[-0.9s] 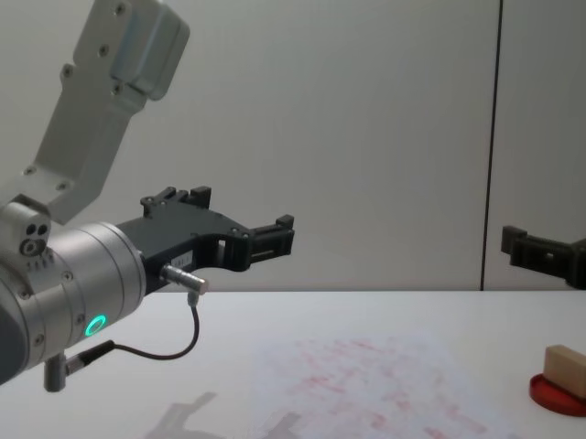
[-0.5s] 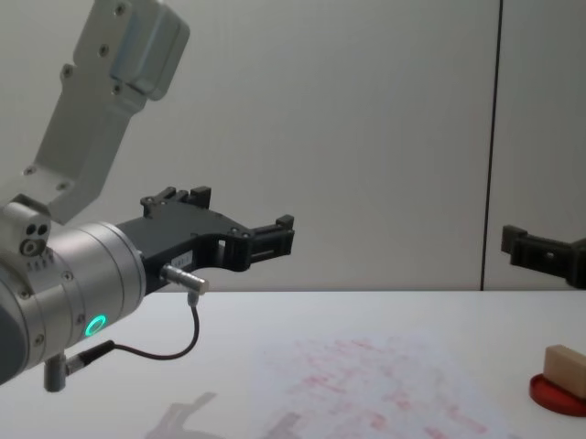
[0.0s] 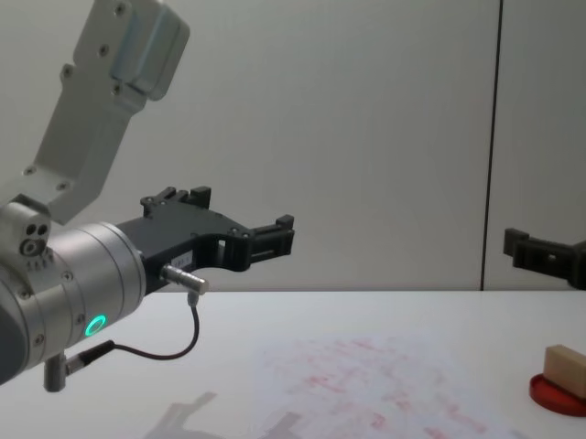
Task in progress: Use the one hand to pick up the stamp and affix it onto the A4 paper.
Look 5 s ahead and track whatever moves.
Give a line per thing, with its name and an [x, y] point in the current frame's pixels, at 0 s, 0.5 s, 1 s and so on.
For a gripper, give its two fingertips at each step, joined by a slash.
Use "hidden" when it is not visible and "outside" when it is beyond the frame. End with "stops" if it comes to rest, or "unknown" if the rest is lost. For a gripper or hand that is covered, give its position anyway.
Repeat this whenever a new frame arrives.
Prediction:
wooden block stamp: [573, 374] [573, 374] [573, 374] [573, 374] [559, 357] [544, 340] [529, 323] [474, 339] [452, 384] [444, 425] [444, 437]
right gripper: [513, 241]/[584, 221] [523, 280]/[584, 259] [534, 320]/[584, 298] [545, 359]/[584, 336] [538, 349]/[574, 331] [532, 339]/[562, 326] [526, 329]/[549, 321] [474, 345]/[498, 337] [453, 392]/[478, 384] [446, 431]/[470, 425] [447, 437]/[472, 437]

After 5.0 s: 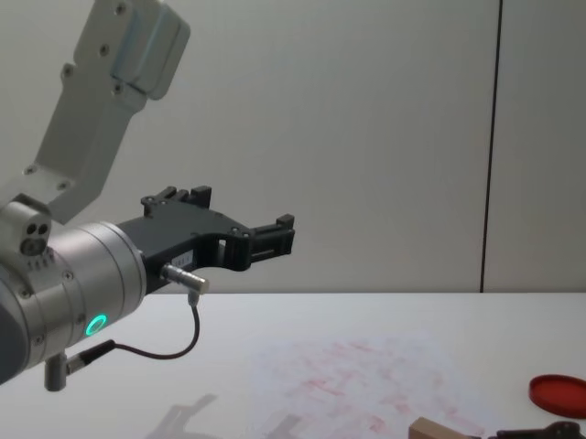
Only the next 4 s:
wooden block stamp: [444, 437] [441, 437] [469, 323] [517, 321] [565, 320] [574, 338] [573, 361] [572, 370] [572, 370]
right gripper: [447, 437]/[472, 437] [444, 437]/[469, 437] [471, 330]/[495, 322] [517, 327]/[537, 319] [563, 324]/[578, 316] [571, 342]/[584, 335] [570, 366]/[584, 358] [559, 368]/[584, 356] [544, 358]/[584, 340]

